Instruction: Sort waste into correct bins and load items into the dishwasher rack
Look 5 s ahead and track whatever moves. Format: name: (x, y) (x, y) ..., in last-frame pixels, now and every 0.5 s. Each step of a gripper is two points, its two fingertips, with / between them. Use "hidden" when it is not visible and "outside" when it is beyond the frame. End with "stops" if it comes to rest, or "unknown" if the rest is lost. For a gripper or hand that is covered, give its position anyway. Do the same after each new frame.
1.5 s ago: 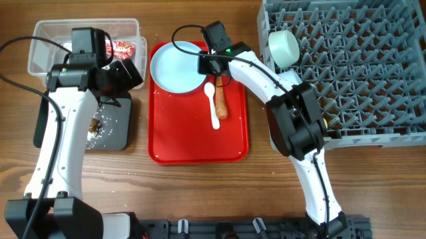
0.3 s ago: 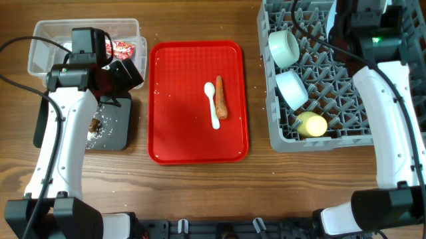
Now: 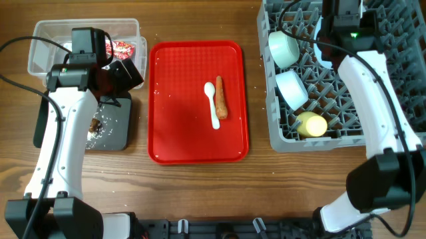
light blue plate: (329, 41) (327, 48) (325, 56) (326, 47) stops
orange carrot: (220, 98) (220, 98) (220, 98) (220, 98) (220, 98) (222, 101) (223, 103) (147, 103) (104, 113) (106, 125) (105, 125)
robot's left gripper: (105, 94)/(135, 77) (105, 94)/(135, 77) (105, 94)/(135, 77) (109, 89)/(139, 71) (191, 92)/(215, 83) (215, 97)/(230, 93) (219, 101)/(222, 101) (160, 90)/(163, 88) (96, 112)/(97, 110) (97, 136)/(109, 113) (126, 109)/(148, 90)
robot's right gripper: (368, 24)/(369, 24) (319, 34)/(343, 29) (307, 23)/(339, 20) (237, 54)/(263, 50) (328, 34)/(362, 42) (327, 39)/(361, 46) (327, 39)/(361, 46) (327, 39)/(361, 46) (327, 39)/(361, 45) (324, 40)/(358, 45) (215, 65)/(240, 59)

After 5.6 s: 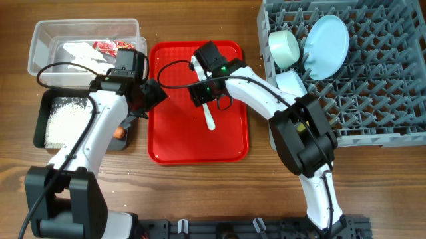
white plastic spoon: (205, 106) (208, 106) (268, 100) (329, 94) (348, 110) (347, 119) (349, 135) (349, 135) (349, 135) hidden hidden
robot's right gripper: (193, 99)/(209, 92) (200, 95)/(205, 93) (211, 96)/(211, 96) (320, 56)/(321, 55) (359, 99)/(360, 99) (372, 112)/(373, 114) (352, 65)/(385, 83) (339, 79)/(375, 90) (341, 62)/(386, 59) (314, 112)/(349, 114) (318, 118)/(350, 124)

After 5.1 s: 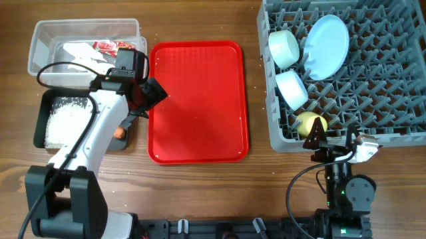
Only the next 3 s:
robot's left gripper: (133, 115)/(159, 96) (131, 122)/(158, 103) (88, 85)/(126, 75) (104, 124)/(137, 119) (107, 129)/(139, 124) stops

